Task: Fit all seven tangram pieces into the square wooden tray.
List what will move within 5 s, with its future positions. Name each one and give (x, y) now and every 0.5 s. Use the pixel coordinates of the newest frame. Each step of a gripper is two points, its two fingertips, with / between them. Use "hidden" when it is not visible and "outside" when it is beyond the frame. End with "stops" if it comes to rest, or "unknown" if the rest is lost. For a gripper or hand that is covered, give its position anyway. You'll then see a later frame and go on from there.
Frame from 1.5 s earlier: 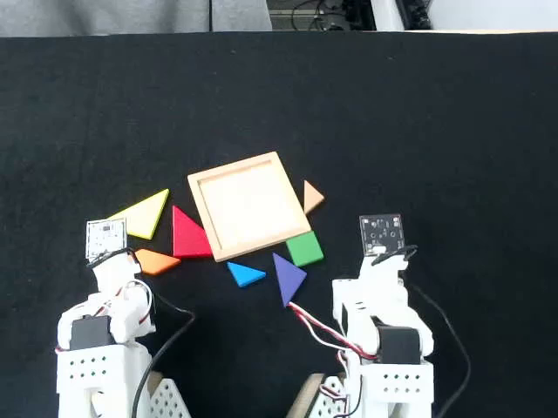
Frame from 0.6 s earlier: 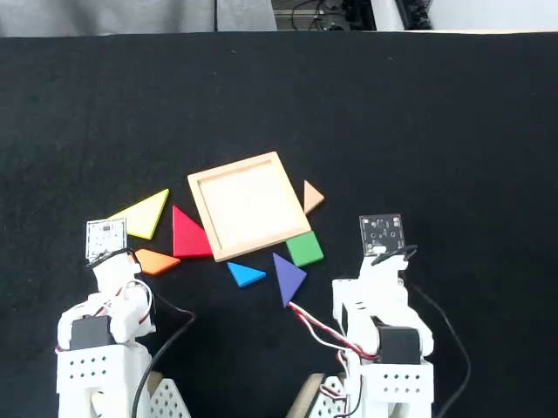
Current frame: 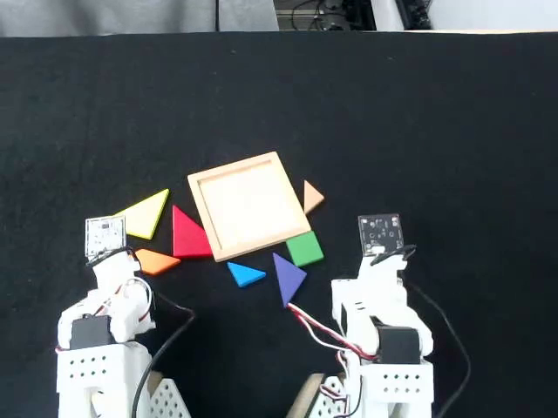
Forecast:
square wooden tray: (249, 206) (249, 206) (249, 206) (249, 206) (249, 206) (249, 206) (250, 204) (250, 203) (254, 196) (260, 193) (260, 206)
green square: (304, 249) (304, 249) (304, 249) (304, 249) (304, 249) (304, 249) (304, 249) (304, 249) (304, 249) (307, 253) (314, 260)
left gripper: (126, 270)/(132, 270) (138, 243)/(144, 243) (150, 216)/(156, 216) (158, 201)/(164, 200) (159, 202)/(166, 201) (161, 202)/(167, 201) (163, 202)/(170, 201) (165, 202)/(172, 201) stops
right gripper: (369, 268)/(376, 268) (365, 241)/(372, 241) (361, 215)/(368, 214) (346, 192)/(353, 191) (316, 174)/(323, 173) (296, 165)/(303, 163) (292, 167)/(299, 165) (288, 169)/(295, 167) (292, 168)/(299, 166) (300, 168)/(307, 167) (292, 180)/(300, 179)

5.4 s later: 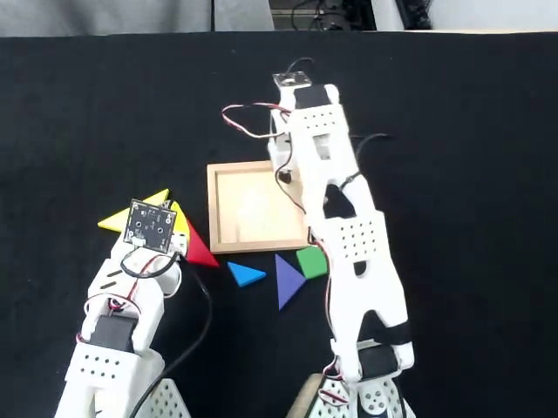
large yellow triangle: (139, 217) (139, 217) (139, 217) (139, 217) (139, 217) (139, 217) (140, 217) (140, 216) (140, 216) (142, 218) (147, 198)
left gripper: (167, 202)/(174, 201) (166, 204)/(173, 205) (159, 222)/(157, 208) (153, 240)/(142, 211) (148, 244)/(132, 209) (145, 238)/(125, 202) (147, 240)/(128, 203) (150, 241)/(132, 205) (152, 243)/(134, 206) (150, 245)/(135, 209) (168, 218)/(147, 182)
right gripper: (285, 180)/(293, 179) (298, 152)/(305, 150) (316, 169)/(323, 168) (334, 186)/(341, 185) (341, 194)/(348, 193) (340, 195)/(347, 194) stops

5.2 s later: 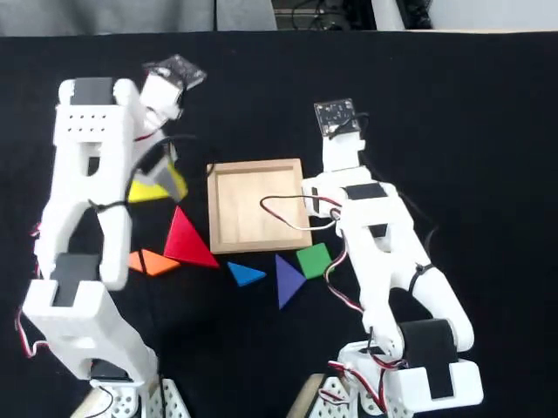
square wooden tray: (259, 206) (259, 206) (259, 206) (259, 206) (259, 206) (259, 206) (259, 206) (258, 206) (245, 210) (237, 213) (237, 213)
large yellow triangle: (150, 184) (239, 191) (235, 194) (232, 199) (230, 202) (230, 205) (236, 206) (233, 207) (216, 211) (208, 214) (208, 214)
large red triangle: (187, 242) (187, 242) (187, 242) (187, 242) (187, 242) (187, 242) (187, 242) (187, 242) (180, 243) (175, 244) (175, 244)
left gripper: (180, 199)/(155, 163) (222, 185)/(269, 186) (214, 196)/(261, 191) (211, 202)/(259, 200) (207, 204)/(253, 202) (202, 204)/(246, 201) (206, 196)/(250, 194) (211, 199)/(255, 198) (199, 202)/(242, 201) (162, 184)/(208, 183) (138, 215)/(185, 213)
right gripper: (339, 199)/(346, 198) (378, 193)/(385, 194) stops

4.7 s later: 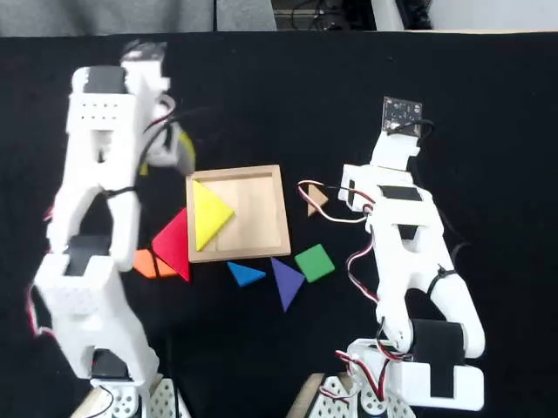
large red triangle: (175, 244) (174, 245) (172, 250) (170, 255) (166, 257) (157, 255) (153, 253) (157, 249) (164, 242) (170, 233) (172, 228)
orange parallelogram: (149, 264) (149, 264) (146, 268) (143, 273) (141, 276) (139, 277) (139, 278) (141, 274) (145, 264) (148, 252) (149, 251)
left gripper: (144, 172)/(191, 172) (133, 243)/(181, 241) (136, 248)/(183, 246) (138, 254)/(185, 251) (137, 257)/(179, 256) (131, 259)/(160, 263) (117, 279)/(132, 283) (115, 288)/(126, 290) (124, 268)/(144, 271) (130, 238)/(163, 245) (139, 237)/(196, 239)

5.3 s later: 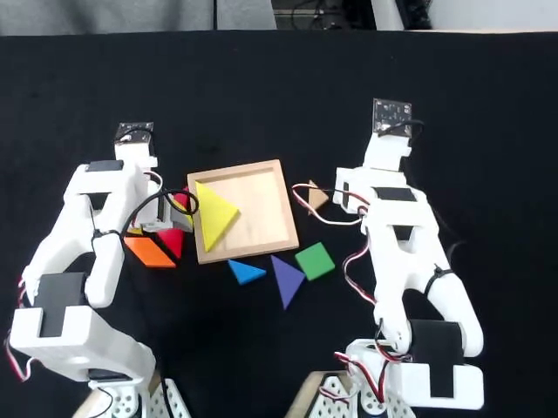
large red triangle: (172, 222) (172, 222) (172, 222) (172, 222) (173, 222) (174, 221) (185, 217) (226, 223) (245, 226) stops
left gripper: (138, 233)/(193, 231) (133, 221)/(190, 226) (137, 226)/(191, 232) (139, 226)/(191, 232) (141, 226)/(191, 230) (148, 227)/(190, 223) (182, 235)/(196, 198) (221, 242)/(224, 200) (240, 244)/(240, 206) (219, 244)/(219, 214) (175, 245)/(178, 225)
right gripper: (372, 197)/(379, 198) (367, 198)/(374, 199) (367, 198)/(374, 199) (367, 198)/(374, 199) (367, 198)/(374, 199) (368, 198)/(375, 198) (372, 197)/(379, 198) (392, 195)/(399, 197) (397, 195)/(404, 197) (377, 200)/(384, 201) (344, 209)/(351, 208)

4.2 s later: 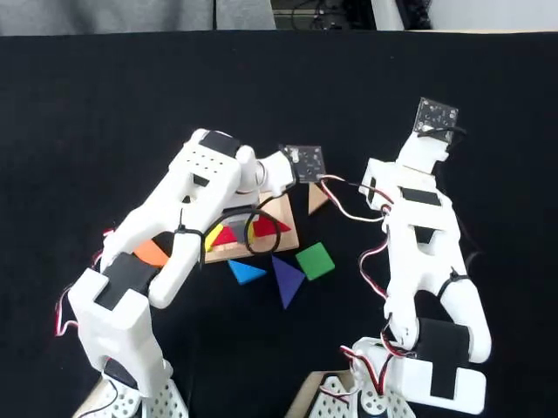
left gripper: (245, 244)/(244, 207) (201, 245)/(203, 219) (157, 246)/(161, 230) (113, 246)/(119, 241) (114, 248)/(121, 242) (116, 249)/(122, 243) stops
right gripper: (397, 195)/(404, 197) (364, 203)/(371, 204) (331, 212)/(338, 211) (298, 220)/(305, 218) (303, 222)/(310, 220) (307, 224)/(314, 221) (291, 213)/(297, 210) (263, 200)/(269, 197) (248, 210)/(254, 206) (294, 189)/(301, 186) (286, 196)/(293, 193)

